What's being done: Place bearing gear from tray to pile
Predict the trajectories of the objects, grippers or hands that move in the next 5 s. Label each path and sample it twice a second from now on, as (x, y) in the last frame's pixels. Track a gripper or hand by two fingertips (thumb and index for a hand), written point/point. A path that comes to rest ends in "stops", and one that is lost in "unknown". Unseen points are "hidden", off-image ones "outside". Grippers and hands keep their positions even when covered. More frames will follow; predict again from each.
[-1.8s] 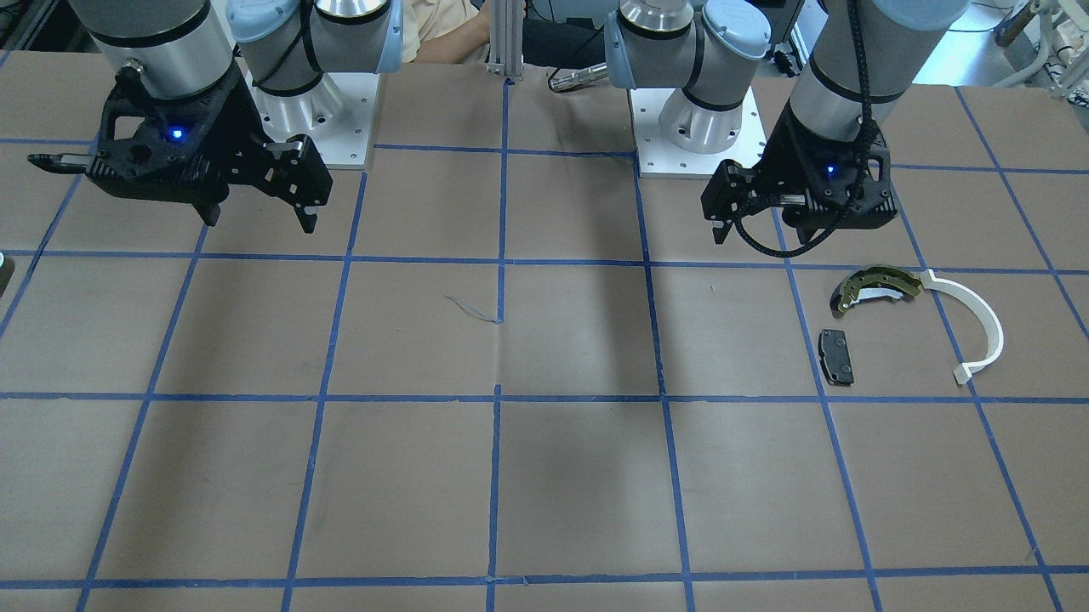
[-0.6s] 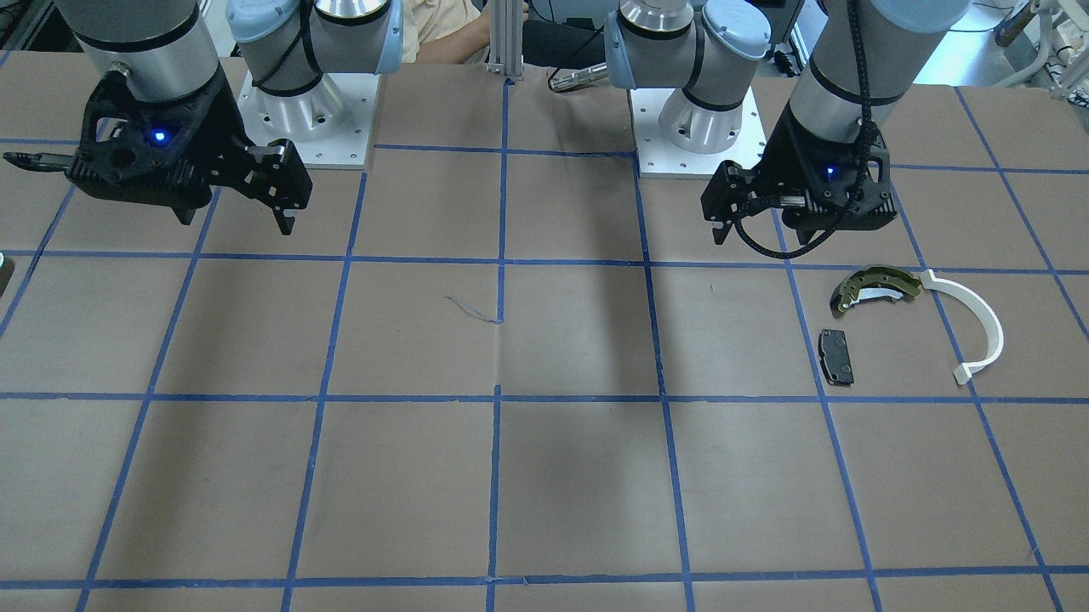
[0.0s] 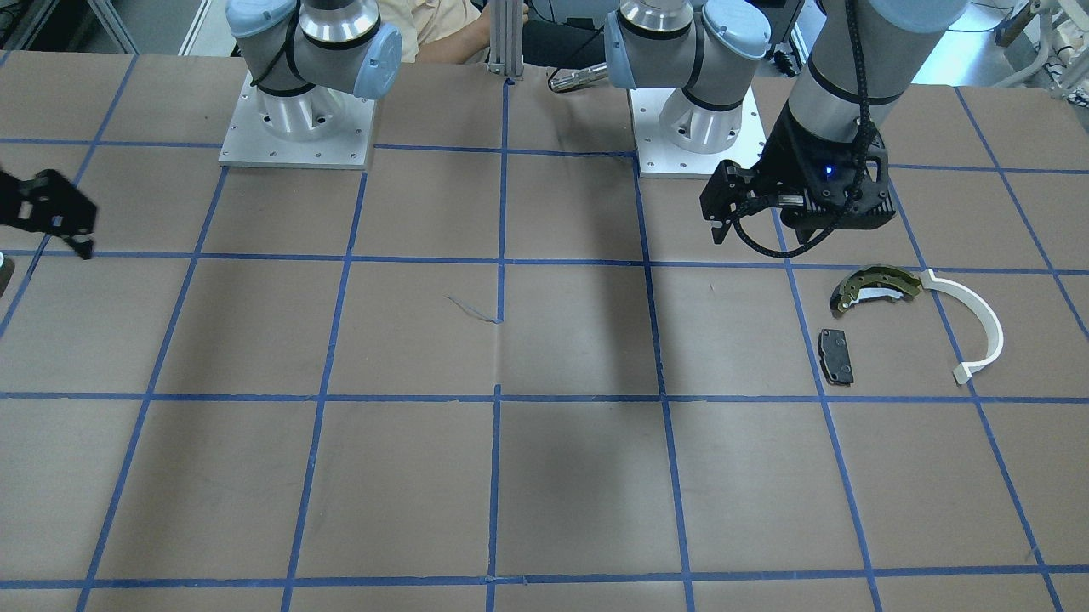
robot's right gripper: (85, 252)/outside outside outside outside outside outside outside outside (94, 333)/(75, 335) (354, 363)/(337, 361) (507, 351)/(492, 348)

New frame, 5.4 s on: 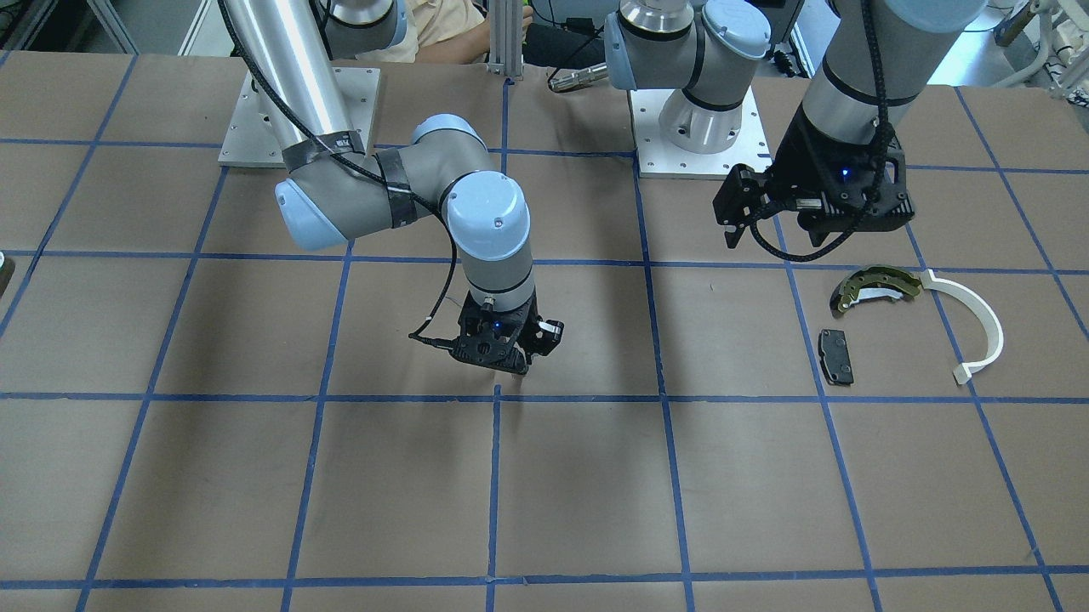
robot's left gripper: (807, 244)/(731, 246) (822, 259)/(744, 263) (761, 321)/(687, 320) (644, 369)/(575, 360) (586, 384)/(523, 371) (557, 380)/(499, 365) (551, 373)/(498, 358) (538, 370)/(509, 362) (536, 370)/(512, 363) (531, 369)/(517, 365) (552, 378)/(536, 375)
robot's right gripper: (525, 356)/(503, 352) (456, 372)/(390, 368) (244, 358)/(164, 374) (33, 316)/outside outside outside outside outside outside outside outside

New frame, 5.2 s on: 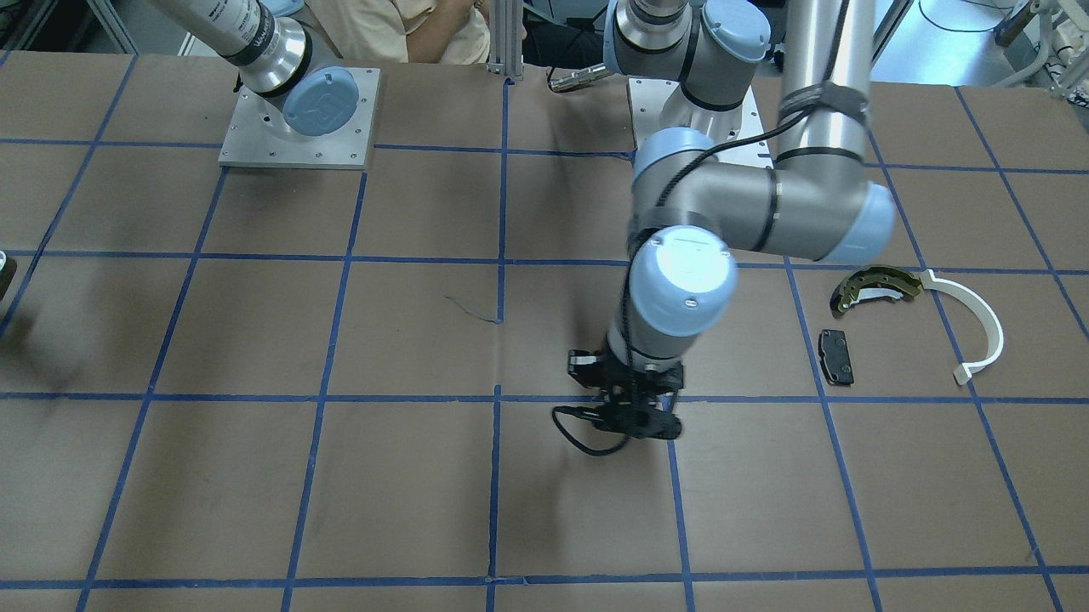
robot's left gripper: (614, 394)/(597, 391) (794, 395)/(776, 396) (885, 370)/(869, 371) (896, 364)/(882, 365) (878, 358)/(865, 359) (869, 350)/(856, 351) (879, 344)/(865, 344) (878, 343)/(864, 344) (898, 342)/(857, 344) (941, 357)/(881, 361) (846, 389)/(780, 391)
robot's right gripper: outside outside (15, 306)/(3, 317) (221, 340)/(211, 352) (434, 349)/(427, 361) (518, 359)/(512, 371) (519, 345)/(491, 390) (465, 302)/(409, 351) (356, 230)/(271, 259) (282, 211)/(195, 201) (284, 218)/(202, 203)

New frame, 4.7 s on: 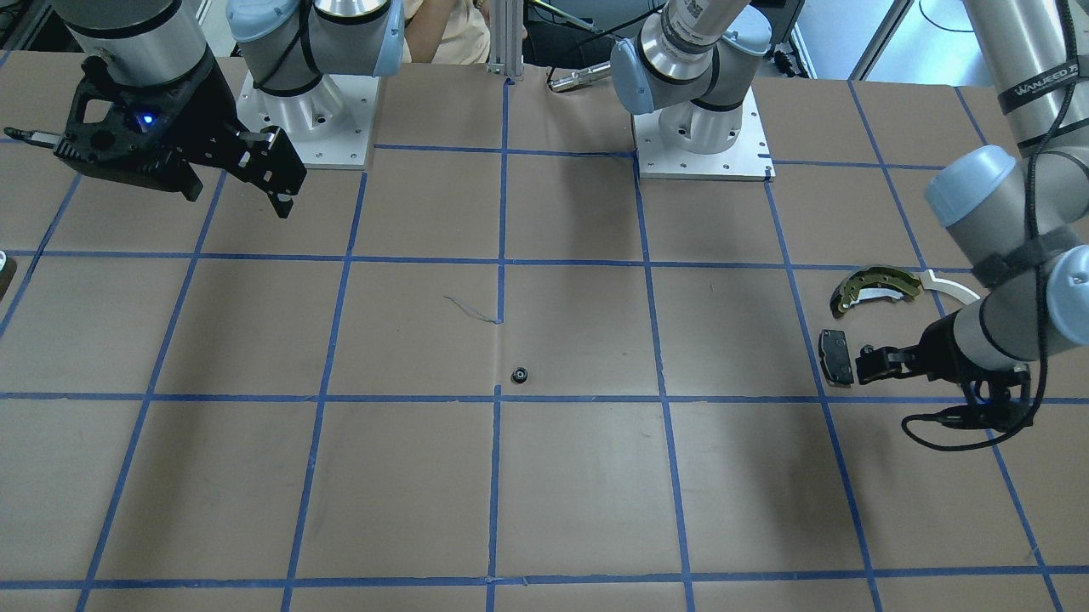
human hand on the left: outside outside outside (577, 7)/(575, 21) (569, 9)/(567, 23) (562, 11)/(559, 26) stops
robot's left gripper: (924, 371)/(862, 375) (787, 397)/(719, 394) (636, 404)/(572, 390) (575, 394)/(515, 379) (560, 390)/(502, 376) (545, 388)/(499, 377) (539, 387)/(498, 376) (527, 385)/(513, 381) (542, 392)/(528, 388) (685, 419)/(669, 416) (865, 415)/(850, 413)
robot's right gripper: (284, 210)/(201, 195) (283, 229)/(201, 213) (274, 264)/(189, 249) (292, 261)/(207, 247) (303, 259)/(218, 246) stops

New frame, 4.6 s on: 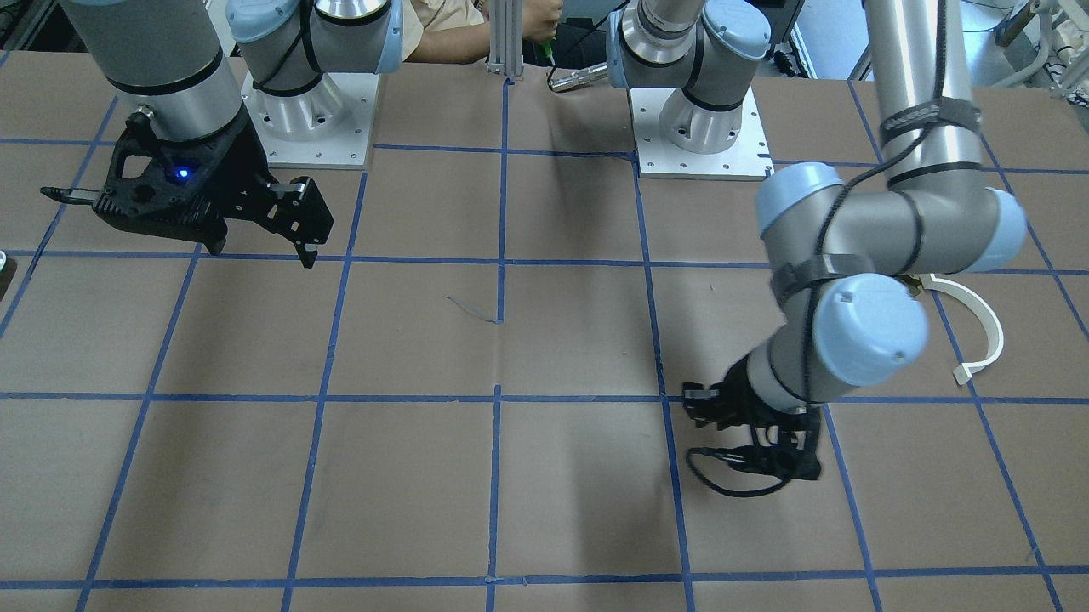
human hand on the left: (558, 12)/(555, 27) (556, 11)/(553, 26) (554, 9)/(552, 25) (553, 9)/(551, 24) outside outside (561, 25)/(574, 44) stops
robot's left gripper: (706, 421)/(690, 419) (879, 412)/(863, 411) (919, 381)/(905, 380) (915, 361)/(902, 360) (900, 350)/(888, 350) (897, 347)/(885, 347) (894, 348)/(882, 348) (912, 352)/(883, 351) (945, 356)/(892, 354) (957, 357)/(890, 355) (866, 306)/(784, 303)

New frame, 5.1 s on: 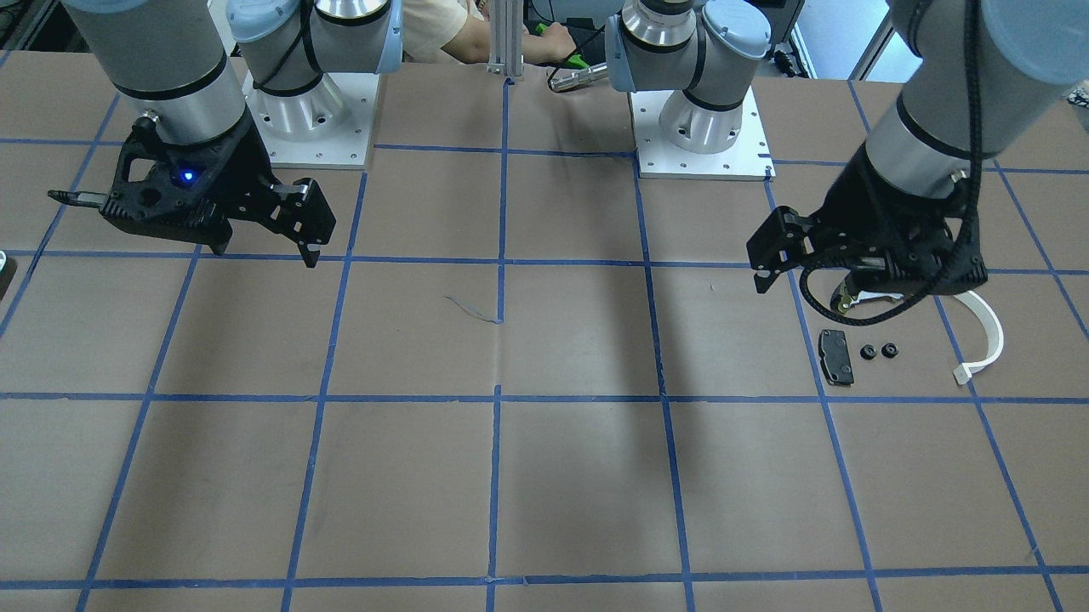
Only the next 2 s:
robot's left gripper: (845, 292)/(762, 291) (776, 260)/(698, 264) (769, 242)/(691, 237) stops

